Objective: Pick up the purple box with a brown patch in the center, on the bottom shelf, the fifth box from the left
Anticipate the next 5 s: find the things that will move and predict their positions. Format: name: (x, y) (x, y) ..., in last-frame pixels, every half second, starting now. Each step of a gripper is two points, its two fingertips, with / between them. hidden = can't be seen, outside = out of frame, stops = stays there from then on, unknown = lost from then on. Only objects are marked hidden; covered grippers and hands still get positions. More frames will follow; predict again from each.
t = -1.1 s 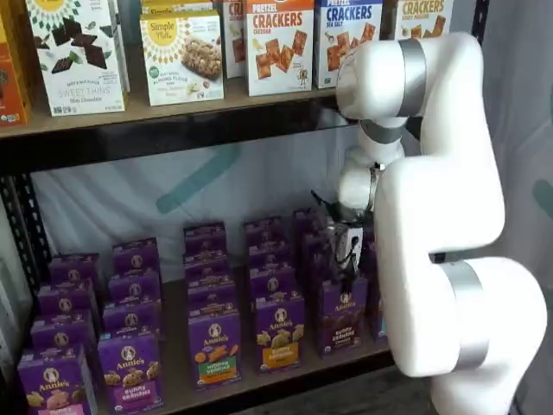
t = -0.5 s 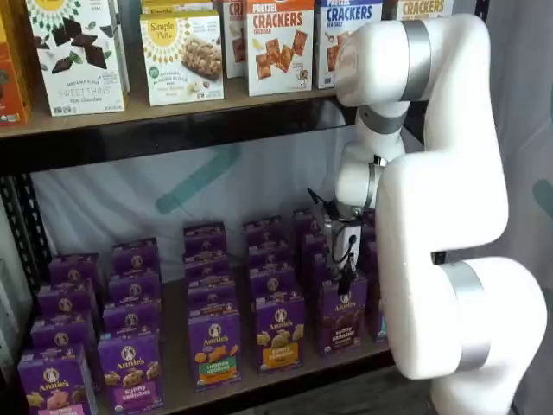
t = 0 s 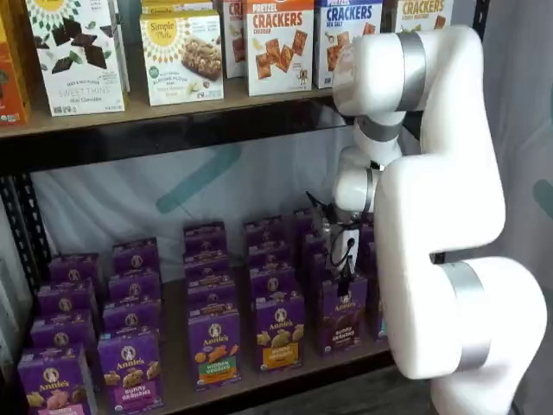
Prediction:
gripper: (342, 297)/(334, 278) (346, 295)/(337, 278) (348, 297)/(339, 280) (349, 300)/(340, 283) (349, 302)/(340, 286) (348, 305)/(340, 288) (347, 307)/(340, 292) (344, 305)/(340, 297) stops

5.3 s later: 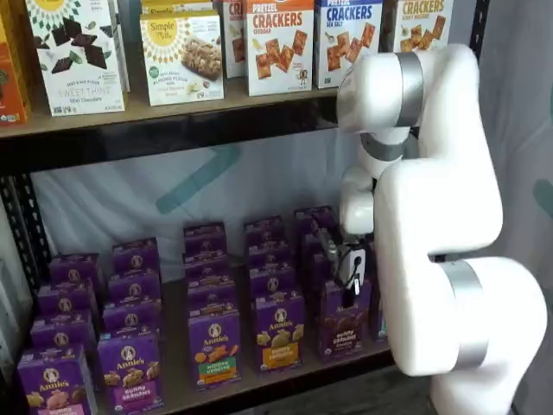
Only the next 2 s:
purple box with brown patch: (345, 319) (345, 327) (346, 335) (344, 343) (343, 351)
gripper: (348, 308)/(344, 300) (350, 315)/(345, 307) (351, 322)/(347, 314) (349, 330)/(345, 321) (347, 337)/(343, 328)

